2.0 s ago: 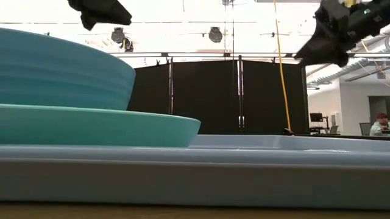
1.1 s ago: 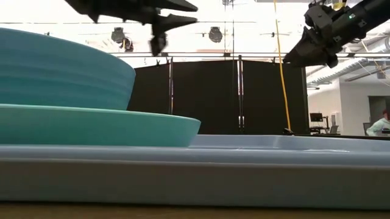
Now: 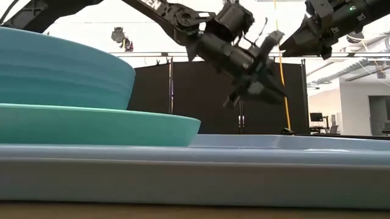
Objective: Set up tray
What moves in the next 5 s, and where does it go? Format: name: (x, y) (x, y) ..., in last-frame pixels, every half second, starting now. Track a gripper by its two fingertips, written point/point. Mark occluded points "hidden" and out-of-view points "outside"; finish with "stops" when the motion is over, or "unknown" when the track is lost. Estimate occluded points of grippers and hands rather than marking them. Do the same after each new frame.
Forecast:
yellow cloth napkin: hidden hidden hidden hidden hidden hidden (322, 140) (307, 139) (303, 139) (303, 138) (292, 138)
robot's left gripper: (285, 96)/(291, 90) (290, 114)/(296, 109) (292, 122)/(297, 118) (306, 60)/(307, 59) (250, 34)/(250, 34) (241, 43)/(241, 43) (238, 45)/(238, 45) (237, 48)/(237, 48) (234, 51)/(234, 51) stops
robot's right gripper: (281, 46)/(283, 52) (280, 43)/(283, 50) (280, 43)/(283, 49) (294, 60)/(294, 65) (329, 114)/(329, 114) (345, 150)/(345, 150) (296, 142)/(296, 142) (267, 126)/(267, 126) (275, 132)/(275, 132) (293, 141)/(293, 141) (260, 138)/(260, 138)

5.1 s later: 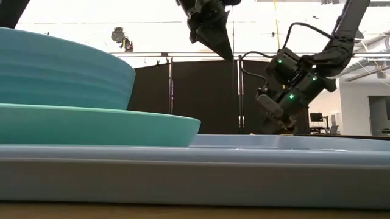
yellow cloth napkin: (289, 138) (288, 138) (288, 138) (297, 138) (303, 137) stops
robot's left gripper: (234, 55)/(234, 55) (229, 73)/(229, 73) (234, 75)/(234, 75) (238, 73)/(238, 72) (253, 72)/(254, 71) (248, 66)/(249, 61) (258, 98)/(266, 87) (269, 116)/(277, 107) (284, 117)/(294, 107) (268, 132)/(280, 125) (277, 130)/(290, 120)
robot's right gripper: (257, 137)/(257, 137) (267, 104)/(267, 104) (270, 136)/(270, 136) (307, 143)/(307, 143) (273, 92)/(273, 93) (273, 33)/(273, 34) (273, 31)/(273, 33) (275, 27)/(275, 28) (280, 42)/(280, 43) (278, 38)/(278, 39) (277, 36)/(277, 38)

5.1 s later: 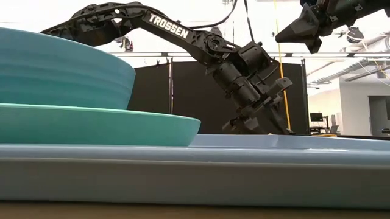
yellow cloth napkin: (304, 137) (312, 138) (316, 137) (319, 136) (314, 131) (310, 127) (322, 142) (338, 161) (337, 157) (337, 153) (336, 150)
light blue tray: (195, 167) (195, 167) (195, 167) (195, 167) (195, 167) (195, 167) (195, 171) (195, 177) stops
green plate: (94, 128) (94, 128) (94, 128) (94, 128) (94, 128) (94, 128) (89, 133) (82, 139) stops
blue bowl: (61, 79) (61, 79) (61, 79) (61, 79) (61, 79) (61, 79) (56, 75) (49, 71) stops
robot's left gripper: (272, 134)/(285, 126) (286, 139)/(299, 126) (288, 136)/(292, 133) (296, 126)/(297, 126) (283, 102)/(283, 102) (252, 109)/(252, 109) (239, 139)/(239, 139) (266, 138)/(266, 138) (267, 97)/(276, 81) outside outside
robot's right gripper: (277, 36)/(277, 38) (277, 30)/(277, 32) (277, 30)/(277, 32) (277, 31)/(277, 32) (278, 32)/(278, 33) (279, 33)/(279, 35) (279, 32)/(279, 34) (280, 36)/(280, 37) (280, 35)/(279, 37) (305, 82)/(305, 82) (335, 99)/(335, 99)

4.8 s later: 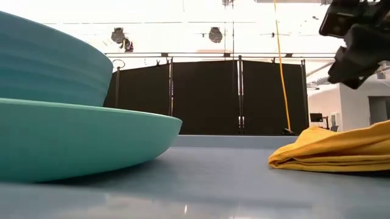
yellow cloth napkin: (336, 150) (336, 150) (331, 155) (326, 157) (324, 158) (321, 160) (308, 166) (321, 168) (297, 169) (303, 168) (305, 167)
robot's left gripper: outside outside outside outside outside outside outside outside outside outside (167, 8)/(167, 8)
robot's right gripper: (327, 73)/(327, 73) (336, 122)/(336, 122) (309, 134)/(309, 134) (284, 135)/(284, 135) (292, 118)/(292, 118) (324, 137)/(324, 137) (304, 141)/(304, 141) (346, 149)/(346, 149) (304, 145)/(304, 145) (250, 11)/(250, 11) (318, 49)/(318, 49)

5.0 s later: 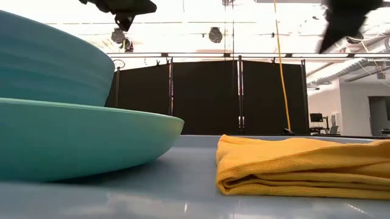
metal fork: hidden hidden hidden hidden hidden hidden hidden hidden (332, 54) (252, 65) (252, 63)
robot's left gripper: (167, 8)/(167, 8) (170, 16)/(170, 15) (172, 21)/(172, 20) (171, 23)/(171, 22) (171, 23)/(171, 22) (171, 23)/(171, 22) (171, 24)/(170, 22) (171, 24)/(170, 22) (171, 24)/(170, 22) (172, 28)/(172, 26) (171, 29)/(171, 27)
robot's right gripper: (318, 49)/(318, 49) outside outside outside outside outside outside outside (293, 39)/(293, 40) (231, 48)/(231, 48) (251, 79)/(251, 79)

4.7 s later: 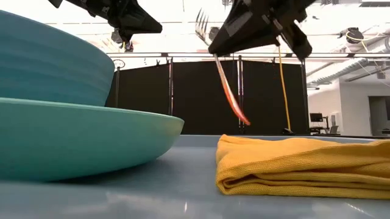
metal fork: (221, 69) (273, 59) (271, 80) (236, 130) (258, 142) (254, 145) (250, 148) stops
robot's left gripper: (172, 28)/(172, 26) (171, 30)/(171, 28) (170, 36)/(171, 34) (168, 46)/(168, 44) (168, 46)/(168, 45) (166, 48)/(167, 47) (168, 46)/(168, 44) (146, 98)/(147, 97) (136, 112)/(139, 111) (134, 133)/(137, 132) (144, 124)/(147, 123)
robot's right gripper: (219, 48)/(219, 48) (280, 72)/(280, 72) (224, 86)/(224, 86) (240, 106)/(240, 106) (254, 122)/(254, 122) (241, 117)/(251, 123) (208, 32)/(218, 43) outside (270, 19)/(273, 22) (274, 23)/(277, 26) (273, 22)/(276, 25)

